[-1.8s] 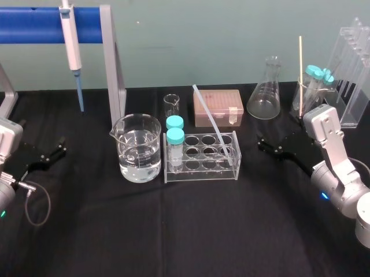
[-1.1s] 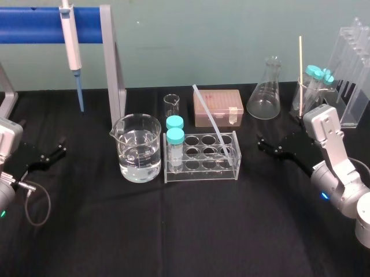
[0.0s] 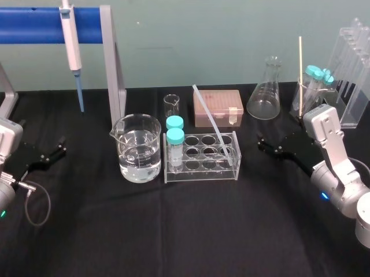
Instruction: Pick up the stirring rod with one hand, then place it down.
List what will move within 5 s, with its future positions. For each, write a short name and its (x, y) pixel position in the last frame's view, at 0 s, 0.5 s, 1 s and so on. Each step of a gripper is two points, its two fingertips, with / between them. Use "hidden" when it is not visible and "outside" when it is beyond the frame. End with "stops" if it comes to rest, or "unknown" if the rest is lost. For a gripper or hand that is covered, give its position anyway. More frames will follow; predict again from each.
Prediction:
robot's right gripper: (258, 131)/(288, 114) (258, 131)/(288, 114) (254, 119)/(284, 101) (230, 107)/(256, 86) (205, 103)/(227, 80) (192, 104)/(212, 81) (185, 108)/(203, 87) (185, 110)/(204, 89) (186, 108)/(202, 90) (191, 103)/(198, 95) (195, 100)/(197, 99)

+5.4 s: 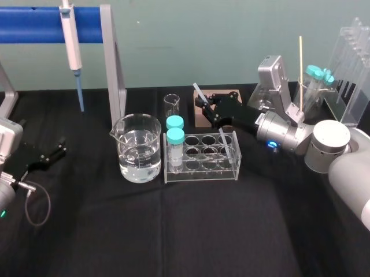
white translucent stirring rod: (216, 122) (215, 104) (226, 98) (237, 92) (249, 85) (249, 88) stops
robot's right gripper: (195, 100)/(196, 98) (194, 82)/(196, 80) (198, 50)/(200, 48) (217, 46)/(220, 44) (239, 55)/(242, 54) (239, 61)/(243, 60) stops

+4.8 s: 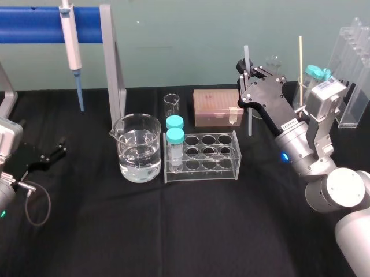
white translucent stirring rod: (249, 91) (249, 91) (249, 91) (246, 91) (242, 91) (234, 93) (224, 97) (218, 101) (217, 107) (216, 112) (216, 117)
robot's right gripper: (239, 61)/(242, 59) (239, 61)/(242, 59) (239, 61)/(242, 59) (239, 61)/(242, 59) (233, 62)/(236, 61) (221, 66)/(224, 64) (210, 71)/(212, 69) (205, 76)/(207, 74) (202, 82)/(205, 80) (201, 88)/(203, 86) (201, 92)/(203, 90)

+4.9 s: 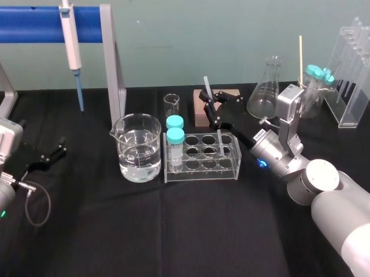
white translucent stirring rod: (216, 116) (217, 119) (216, 121) (215, 123) stops
robot's right gripper: (201, 91)/(203, 89) (201, 94)/(204, 93) (202, 94)/(204, 93) (197, 96)/(206, 89) (191, 100)/(211, 84) (190, 100)/(215, 81) (217, 74)/(248, 61) (242, 90)/(274, 85) (243, 97)/(274, 93) stops

